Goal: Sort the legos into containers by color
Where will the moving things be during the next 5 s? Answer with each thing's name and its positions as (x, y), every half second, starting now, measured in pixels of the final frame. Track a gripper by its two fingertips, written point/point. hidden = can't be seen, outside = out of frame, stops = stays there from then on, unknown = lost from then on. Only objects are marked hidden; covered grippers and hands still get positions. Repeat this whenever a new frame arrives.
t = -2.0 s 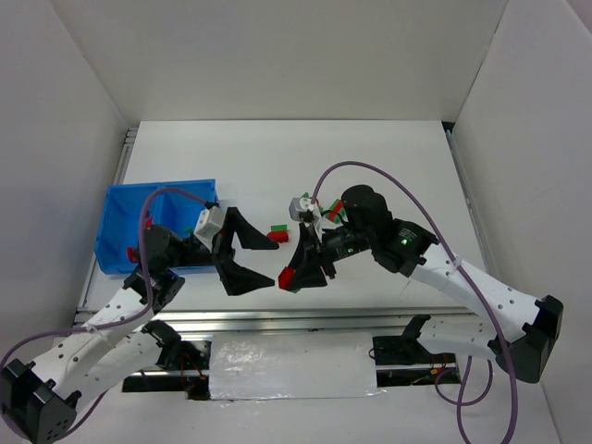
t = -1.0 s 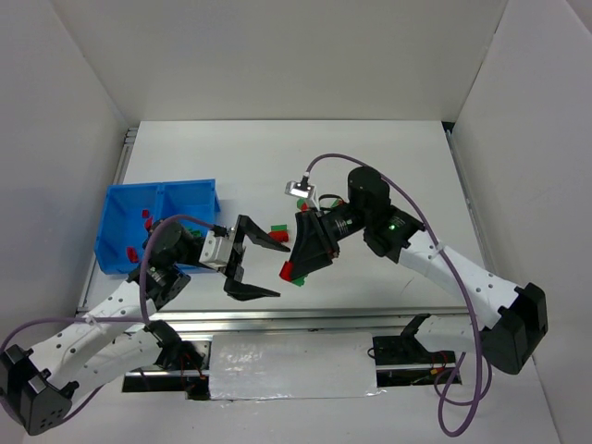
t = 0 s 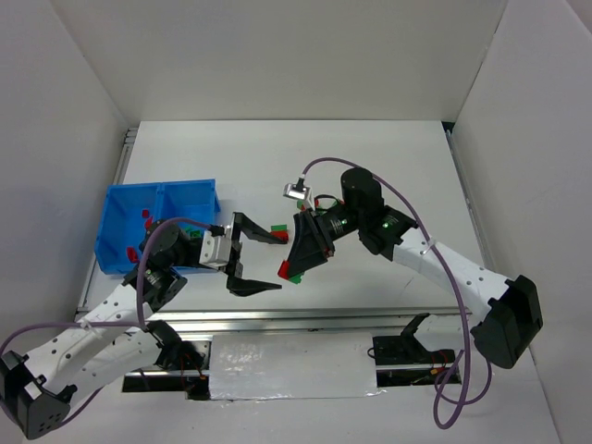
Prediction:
small red brick: (285, 269) (284, 268) (284, 263) (273, 247) (257, 230) (269, 239) (270, 239) (256, 216) hidden hidden (125, 241)
small green brick: (294, 277) (293, 275) (294, 268) (283, 250) (268, 229) (280, 239) (281, 240) (304, 228) (313, 229) (296, 231) (208, 210)
robot's left gripper: (287, 243)/(282, 285) (290, 254)/(285, 281) (290, 257)/(287, 274) (268, 226)/(274, 240) (252, 216)/(261, 226) (271, 232)/(276, 246) (272, 234)/(277, 248) (231, 197)/(243, 202) (130, 215)/(138, 204) (118, 231)/(133, 201) (112, 204)/(137, 179)
robot's right gripper: (285, 274)/(283, 272) (282, 272)/(280, 271) (283, 269)/(277, 265) (293, 231)/(306, 225) (310, 196)/(329, 201) (284, 235)/(286, 242) (275, 235)/(275, 237) (306, 212)/(307, 216) (311, 222)/(315, 224) (298, 230)/(304, 230) (199, 204)/(209, 203)

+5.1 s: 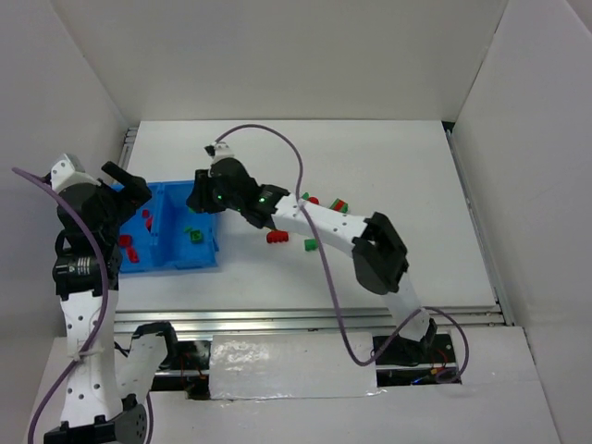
small green brick: (313, 244) (313, 244) (313, 244) (313, 244) (313, 244) hidden hidden (201, 228) stops
square green brick: (196, 237) (196, 237) (196, 237) (196, 237) (196, 237) (196, 237) (196, 237) (194, 239) (185, 247) stops
robot's left gripper: (113, 201)/(141, 179) (118, 216)/(149, 198) (128, 225)/(159, 209) (133, 224)/(164, 210) (136, 224)/(167, 211) (133, 224)/(164, 211) (121, 228)/(153, 212) (110, 236)/(141, 216) (116, 233)/(147, 215) (120, 231)/(151, 214) (122, 231)/(153, 214)
robot's right gripper: (190, 202)/(200, 200) (180, 208)/(208, 200) (293, 209)/(324, 206) (304, 241)/(330, 235) (306, 246)/(321, 242) (271, 233)/(286, 229) (194, 208)/(209, 203) (179, 217)/(206, 206) (248, 217)/(279, 210) (269, 240)/(297, 234) (263, 239)/(291, 234)

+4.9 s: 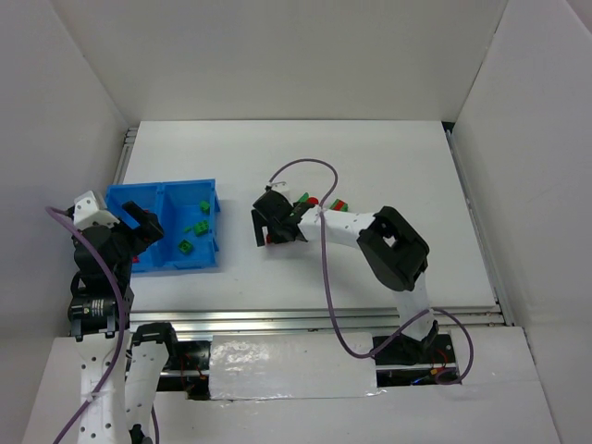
long red brick: (276, 238) hidden (268, 260) (268, 259) (267, 256) (271, 258) (277, 256) (285, 246) (283, 233) (273, 242) (260, 238)
small green brick: hidden hidden (264, 251) (264, 249) (267, 245) (240, 217) (205, 218) (183, 235) stops
robot's left gripper: (121, 231)/(153, 214) (126, 227)/(158, 212) (222, 230)/(238, 224) (253, 240)/(265, 237) (266, 245)/(271, 244) (246, 229)/(254, 227) (190, 208)/(201, 202) (173, 206)/(201, 191) (250, 227)/(269, 250) (266, 224)/(283, 256) (275, 232)/(280, 243)
robot's right gripper: (264, 240)/(292, 234) (269, 242)/(290, 238) (263, 262)/(278, 245) (261, 267)/(274, 248) (260, 264)/(274, 244) (257, 259)/(271, 240) (271, 265)/(286, 246) (277, 256)/(294, 240) (282, 219)/(294, 223) (263, 238)/(270, 243) (255, 244)/(262, 248)

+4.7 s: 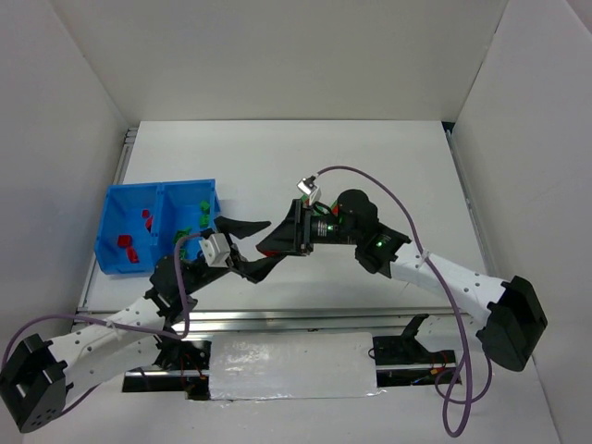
long red brick: (269, 250) (255, 232) (246, 220) hidden (146, 213) hidden hidden hidden (146, 213) stops
wide red brick: (337, 210) hidden hidden (337, 210) (337, 210) (337, 210) (338, 213) (340, 222) hidden hidden hidden
flat green plate: (333, 208) hidden hidden (333, 208) (333, 208) (333, 208) (334, 211) (336, 220) hidden (293, 220) (283, 221)
flat green plate: hidden hidden hidden hidden hidden (341, 213) (342, 215) (346, 224) hidden hidden hidden
robot's left gripper: (270, 222)/(285, 252) (275, 233)/(280, 243) (211, 195)/(221, 194) (120, 207)/(127, 198) (117, 223)/(135, 195) (173, 214)/(203, 206) (183, 224)/(213, 222) (224, 229)/(246, 230) (278, 236)/(295, 243) (287, 235)/(300, 241) (283, 233)/(295, 238)
robot's right gripper: (258, 246)/(266, 250) (255, 243)/(262, 248) (304, 209)/(317, 217) (310, 221)/(327, 224) (312, 221)/(333, 226) (328, 192)/(355, 205) (334, 209)/(348, 216) (327, 210)/(341, 215) (297, 225)/(313, 228) (291, 221)/(307, 224) (280, 219)/(296, 224)

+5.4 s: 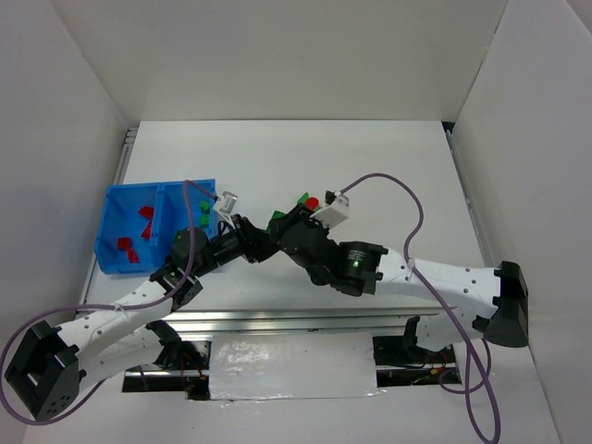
wide red brick: hidden hidden (279, 230) (288, 242) (288, 246) (298, 246) (296, 257) (297, 261) (296, 260) (300, 254) (309, 246)
flat green plate: (276, 221) (270, 221) (272, 227) (280, 238) (281, 242) (290, 244) (289, 256) (289, 261) (288, 259) (279, 250) (268, 237)
flat green plate: hidden hidden (286, 233) (295, 246) (295, 250) (304, 249) (304, 259) (304, 262) (304, 261) (307, 255) (316, 248)
robot's left gripper: (282, 235)/(288, 238) (276, 234)/(281, 238) (285, 240)/(287, 248) (292, 251)/(291, 261) (292, 245)/(291, 269) (281, 238)/(284, 268) (292, 246)/(293, 265) (294, 252)/(293, 262) (294, 252)/(294, 263) (290, 251)/(291, 262) (240, 207)/(249, 210)
robot's right gripper: (272, 222)/(286, 229) (259, 224)/(286, 235) (290, 244)/(306, 230) (287, 252)/(290, 239) (289, 252)/(289, 242) (301, 254)/(300, 244) (300, 269)/(298, 259) (299, 272)/(296, 249) (295, 260)/(293, 245) (294, 259)/(293, 249) (310, 242)/(311, 233)

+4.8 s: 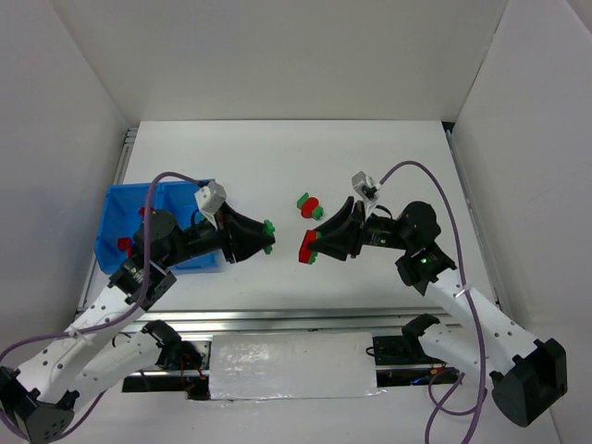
wide red brick: (307, 246) (313, 246) (313, 248) (312, 249) (311, 253) (311, 256) (308, 256) (305, 255) (305, 251) (287, 237) (240, 195)
flat green plate: (268, 237) hidden (198, 231) hidden hidden hidden hidden hidden hidden hidden (198, 231)
robot's left gripper: (269, 227)/(274, 236) (182, 209)/(193, 204) (170, 214)/(198, 199) (286, 240)/(292, 264) (314, 253)/(312, 279) (315, 252)/(315, 270) (312, 254)/(312, 267) (310, 253)/(309, 266) (313, 250)/(313, 263) (304, 244)/(304, 256) (214, 181)/(225, 181)
robot's right gripper: (307, 244)/(307, 235) (312, 242)/(314, 234) (313, 243)/(315, 235) (310, 241)/(310, 234) (311, 251)/(309, 242) (310, 254)/(308, 245) (313, 264)/(310, 239) (315, 263)/(311, 242) (313, 255)/(310, 241) (313, 253)/(312, 242) (316, 244)/(318, 235)

